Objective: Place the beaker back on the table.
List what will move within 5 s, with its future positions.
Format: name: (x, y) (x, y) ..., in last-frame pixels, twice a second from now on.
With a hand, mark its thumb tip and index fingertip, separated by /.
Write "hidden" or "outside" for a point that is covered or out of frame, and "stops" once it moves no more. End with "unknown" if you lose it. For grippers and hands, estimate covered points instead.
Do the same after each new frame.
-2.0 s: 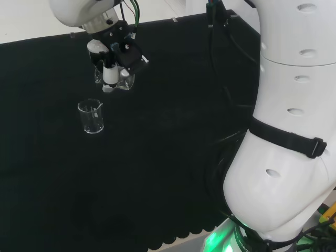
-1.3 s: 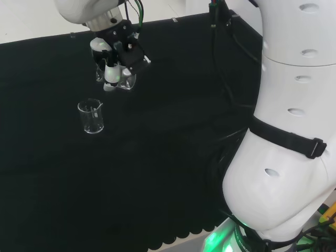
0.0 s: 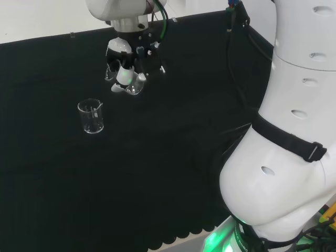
clear glass beaker: (125, 78) (126, 83) (128, 86) (128, 89) (128, 90) (128, 92) (127, 95) (125, 98) (124, 100) stops
white and black robot hand: (112, 90)/(110, 70) (114, 93)/(112, 73) (116, 95)/(115, 76) (115, 98)/(115, 78) (115, 98)/(116, 80) (116, 100)/(116, 81) (114, 103)/(115, 84) (112, 105)/(113, 87) (111, 107)/(113, 89) (112, 107)/(114, 88) (113, 107)/(116, 88)

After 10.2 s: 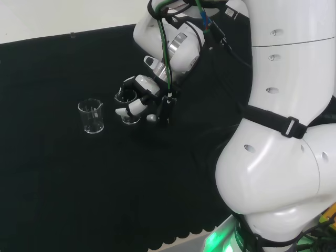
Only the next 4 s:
white and black robot hand: (117, 111)/(119, 94) (117, 111)/(120, 94) (118, 111)/(119, 94) (122, 110)/(117, 87) (122, 107)/(118, 80) (125, 101)/(121, 73) (128, 94)/(124, 66) (133, 88)/(128, 59) (139, 84)/(134, 54)

